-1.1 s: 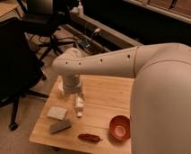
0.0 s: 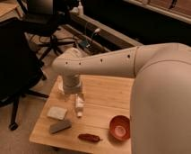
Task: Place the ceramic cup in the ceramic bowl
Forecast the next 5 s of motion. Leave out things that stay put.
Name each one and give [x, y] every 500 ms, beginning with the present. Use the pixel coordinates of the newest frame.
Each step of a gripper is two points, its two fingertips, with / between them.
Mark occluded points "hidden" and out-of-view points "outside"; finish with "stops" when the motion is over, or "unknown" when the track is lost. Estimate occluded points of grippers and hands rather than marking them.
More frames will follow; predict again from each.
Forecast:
robot's right gripper: [68, 101]/[86, 99] [68, 101]/[86, 99] [68, 100]/[86, 98] [67, 89]/[86, 88] [65, 83]/[82, 83] [63, 83]/[80, 83] [64, 83]/[80, 83] [63, 84]/[78, 84] [63, 85]/[78, 85] [63, 87]/[77, 87] [70, 84]/[74, 84]

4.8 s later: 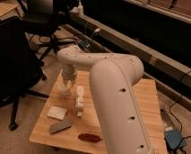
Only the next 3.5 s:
white ceramic cup: [65, 89] [68, 84] [72, 80] [78, 84] [88, 96] [98, 108] [112, 116] [119, 122]
robot's right gripper: [66, 87]/[75, 87] [75, 80]/[76, 80] [78, 77]/[80, 77] [85, 77]/[87, 78] [96, 90]/[97, 90] [107, 106]/[109, 106] [122, 114]/[123, 115] [123, 120]/[136, 125]

